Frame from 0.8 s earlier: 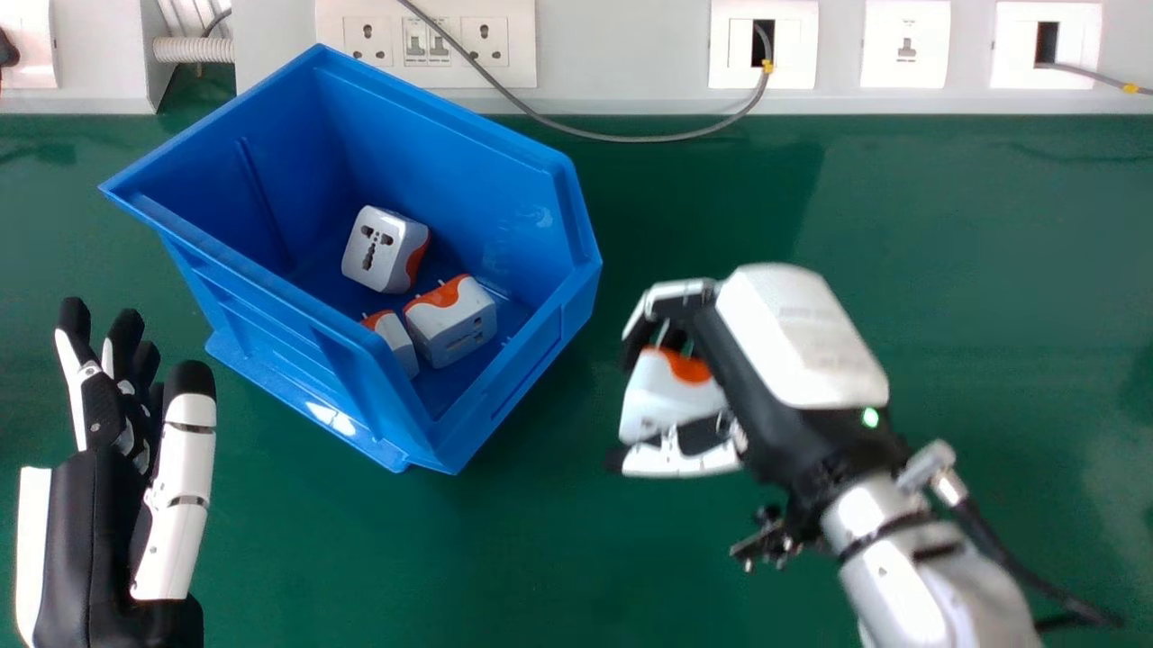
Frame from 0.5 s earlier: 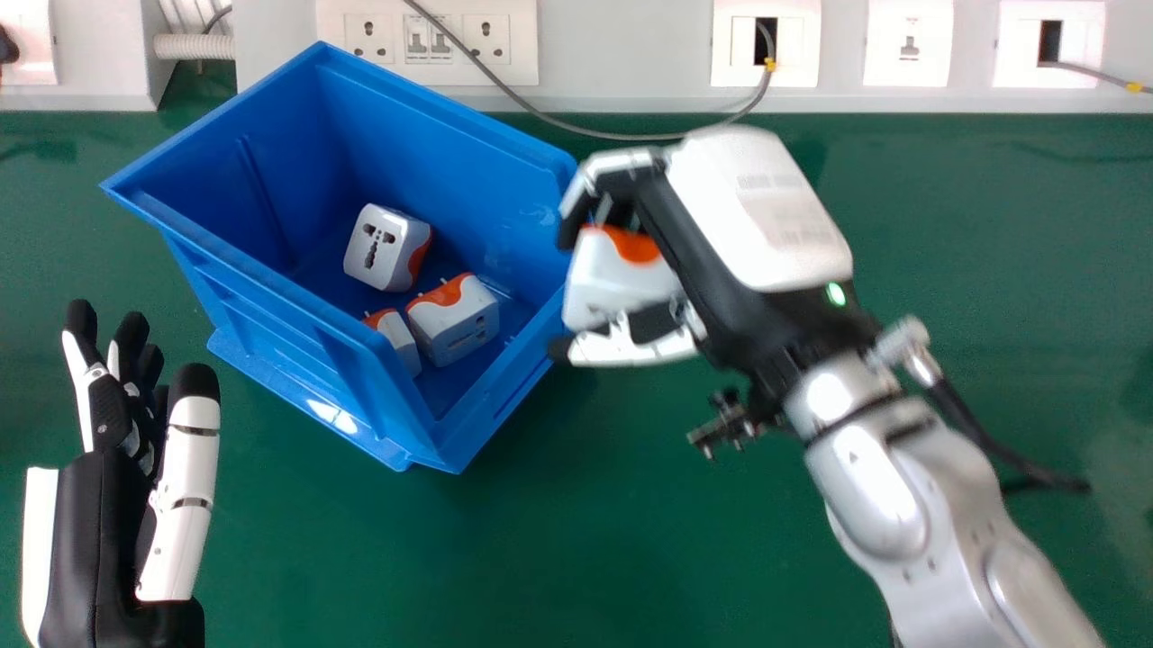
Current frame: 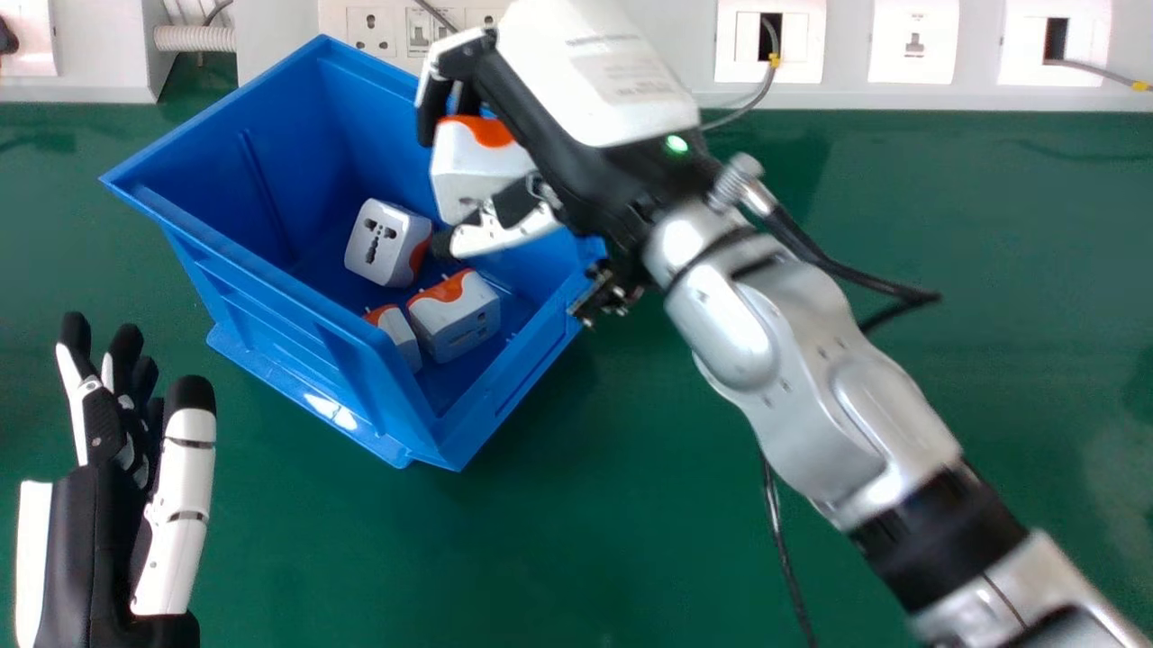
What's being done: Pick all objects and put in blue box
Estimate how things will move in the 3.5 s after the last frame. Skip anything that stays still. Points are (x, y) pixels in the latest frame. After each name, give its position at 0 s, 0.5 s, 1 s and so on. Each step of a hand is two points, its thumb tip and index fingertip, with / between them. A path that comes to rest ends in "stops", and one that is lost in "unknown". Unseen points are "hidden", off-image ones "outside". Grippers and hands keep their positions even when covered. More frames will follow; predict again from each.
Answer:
white and orange plug adapter: (481, 169) (436, 207) (418, 229) (416, 273) (424, 333) (414, 355) stops
white and orange plug adapter: (452, 317) (452, 317) (452, 317) (456, 312) (458, 299) (449, 290) stops
right robot hand: (441, 245)/(425, 135) (414, 270)/(391, 184) (391, 286)/(366, 193) (373, 295)/(352, 182) (363, 287)/(344, 124) (380, 272)/(366, 56) (526, 289)/(569, 47) (766, 299)/(912, 119)

